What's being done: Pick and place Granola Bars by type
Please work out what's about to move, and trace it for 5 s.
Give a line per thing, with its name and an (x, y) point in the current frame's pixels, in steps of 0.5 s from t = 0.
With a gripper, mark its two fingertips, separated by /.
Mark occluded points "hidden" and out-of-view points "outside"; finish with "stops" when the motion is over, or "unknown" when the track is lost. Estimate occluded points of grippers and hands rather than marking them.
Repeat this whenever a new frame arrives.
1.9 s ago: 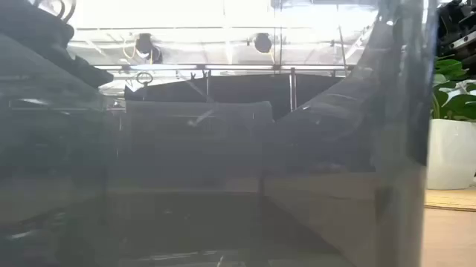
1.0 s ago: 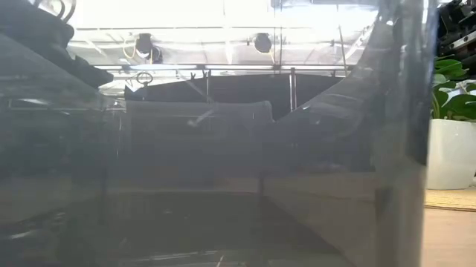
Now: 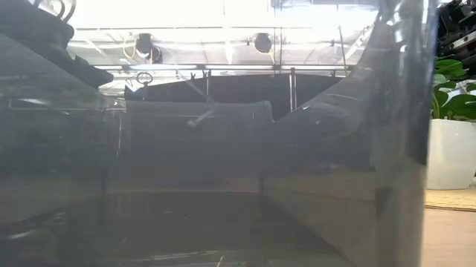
left gripper: (112, 79)/(112, 75) (112, 79)/(112, 75) (112, 79)/(112, 75) (112, 79)/(112, 75) (112, 79)/(112, 75) (115, 72)/(115, 68) (122, 80)/(123, 76) (123, 99)/(126, 98) (130, 124)/(141, 125) (145, 148)/(158, 148) (153, 161)/(166, 160)
right gripper: (364, 73)/(364, 69) (364, 73)/(364, 69) (364, 73)/(364, 69) (364, 73)/(364, 69) (364, 73)/(364, 69) (367, 63)/(368, 58) (370, 54)/(370, 50) stops

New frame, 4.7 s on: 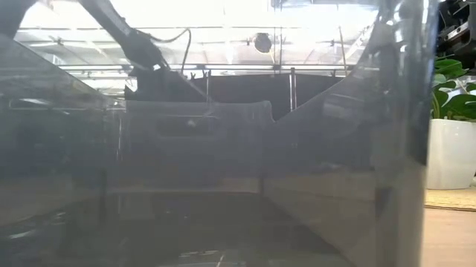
greenish wrapped granola bar: hidden hidden hidden hidden hidden hidden hidden (174, 61) (174, 33) (169, 17) (165, 47)
left gripper: (152, 156)/(165, 156) (154, 164)/(166, 162) (156, 172)/(168, 169) (158, 176)/(168, 172) (163, 176)/(167, 174) (165, 167)/(169, 165) (164, 121)/(168, 120) (166, 65)/(172, 63) (159, 42)/(166, 39) (148, 31)/(156, 26) (150, 58)/(158, 54)

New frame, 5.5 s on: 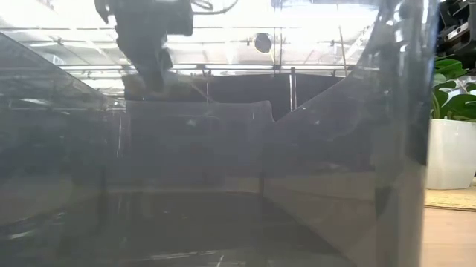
left gripper: (155, 92)/(164, 88) (153, 116)/(161, 112) (150, 140)/(159, 136) (149, 146)/(160, 142) (148, 142)/(165, 139) (150, 137)/(167, 135) (151, 139)/(167, 139) (151, 146)/(167, 145) (153, 160)/(168, 157) (156, 171)/(171, 167) (159, 174)/(172, 170)

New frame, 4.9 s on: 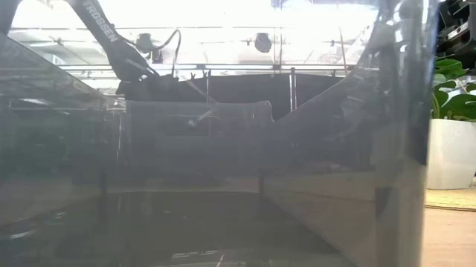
bluish wrapped granola bar: hidden hidden hidden hidden hidden (167, 88) (163, 56) hidden hidden hidden hidden
left gripper: (158, 174)/(172, 170) (162, 175)/(170, 171) (165, 175)/(169, 172) (165, 174)/(168, 172) (163, 158)/(167, 155) (165, 100)/(170, 98) (152, 67)/(158, 62) (128, 129)/(137, 126) (121, 148)/(133, 144) (118, 145)/(140, 141) (132, 138)/(153, 135)

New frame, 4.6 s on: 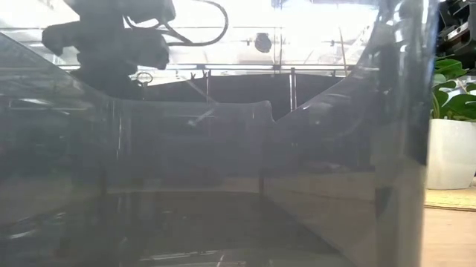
translucent gray plastic bin: (210, 141) (210, 141) (210, 141) (210, 141) (210, 141) (210, 141) (213, 142) (215, 142) (215, 142) (217, 143) (220, 145)
left gripper: (118, 144)/(141, 139) (135, 136)/(156, 134) (153, 129)/(171, 128) (169, 126)/(184, 127) (177, 146)/(191, 145) (182, 164)/(195, 162) (186, 173)/(198, 169) (188, 175)/(199, 172) stops

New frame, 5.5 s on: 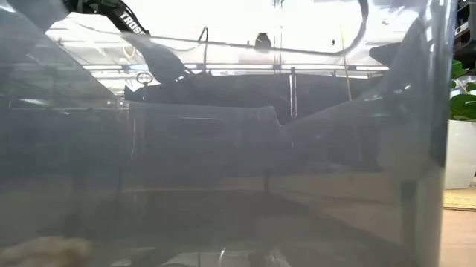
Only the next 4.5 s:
left gripper: (190, 173)/(199, 170) (169, 172)/(181, 169) (164, 171)/(176, 168) (168, 172)/(180, 169) (175, 173)/(187, 170) (190, 172)/(201, 169) (193, 167)/(204, 165) (179, 155)/(190, 153) (159, 157)/(171, 155) (155, 167)/(167, 164)

